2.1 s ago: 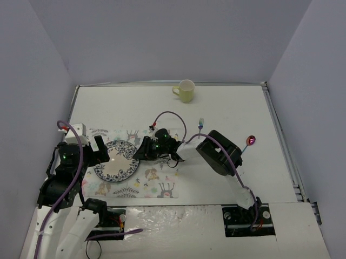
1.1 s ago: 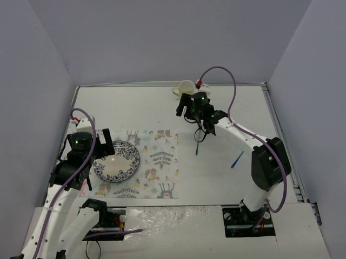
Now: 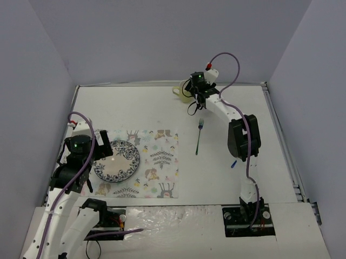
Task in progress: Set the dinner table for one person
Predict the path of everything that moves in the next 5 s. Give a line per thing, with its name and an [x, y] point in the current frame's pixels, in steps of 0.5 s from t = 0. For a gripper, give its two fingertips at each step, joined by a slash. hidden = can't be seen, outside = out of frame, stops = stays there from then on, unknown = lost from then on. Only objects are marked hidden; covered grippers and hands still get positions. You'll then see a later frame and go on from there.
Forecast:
yellow mug: [185, 91] [185, 91] [186, 92] [186, 94] [186, 106] [181, 114] [171, 125] [166, 132] stops
robot's right gripper: [191, 86]/[200, 92] [193, 87]/[199, 91] [193, 87]/[194, 88] [193, 90]/[193, 90] [194, 99]/[194, 99] [185, 109]/[185, 109] [165, 117]/[165, 117] [163, 122]/[163, 122] [163, 125]/[163, 125] [162, 126]/[162, 126] [162, 124]/[163, 121]

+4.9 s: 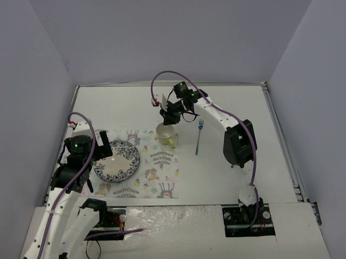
iridescent spoon: [243, 151] [243, 151] [243, 151] [243, 151] [243, 151] [243, 151] [240, 150] [202, 147] [171, 167] [156, 173] [159, 169]
robot's right gripper: [163, 124]/[163, 124] [162, 125]/[164, 115] [194, 100]/[210, 93] [243, 139]/[257, 147] [246, 143]/[253, 148] [244, 146]/[247, 148] [243, 146]/[243, 146] [208, 137]/[208, 137] [167, 161]/[167, 161] [155, 165]/[155, 165] [158, 162]/[158, 162]

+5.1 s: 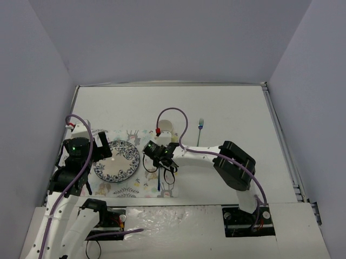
robot's left gripper: [86, 150]/[107, 145] [86, 150]/[107, 145] [86, 150]/[107, 145] [95, 144]/[115, 140] [140, 122]/[160, 123] [183, 115]/[202, 119] [197, 123]/[210, 127] [200, 127]/[208, 129] [199, 128]/[205, 130] [201, 130]/[203, 131] [202, 131]/[202, 131]
robot's right gripper: [159, 162]/[159, 162] [158, 163]/[158, 163] [155, 162]/[162, 162] [170, 135]/[189, 138] [219, 128]/[237, 136] [228, 139]/[245, 148] [234, 141]/[250, 151] stops

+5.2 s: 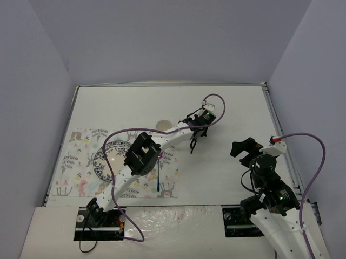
iridescent fork: [197, 135] [179, 118] hidden hidden [78, 160] [79, 164] stops
robot's left gripper: [202, 130]/[202, 130] [199, 100]/[199, 100] [114, 115]/[114, 115] [77, 139]/[77, 139] [78, 145]/[78, 145] [81, 154]/[81, 154] [82, 157]/[82, 157] [81, 155]/[81, 155] [81, 155]/[81, 155] [79, 157]/[81, 157] [68, 151]/[83, 152]
robot's right gripper: [234, 143]/[249, 151] [234, 143]/[250, 150] [221, 140]/[237, 143] [209, 143]/[224, 144] [206, 146]/[221, 145] stops

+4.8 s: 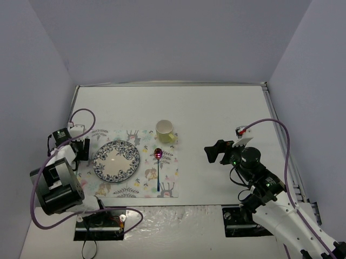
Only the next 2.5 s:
robot's left gripper: [72, 155]/[84, 156] [56, 132]/[74, 130] [53, 126]/[81, 123] [44, 153]/[73, 148] [50, 161]/[78, 156] [51, 162]/[78, 157]
robot's right gripper: [205, 148]/[221, 146] [208, 144]/[225, 142] [227, 127]/[247, 128] [254, 128]/[278, 129] [260, 130]/[285, 132] [260, 131]/[286, 133]

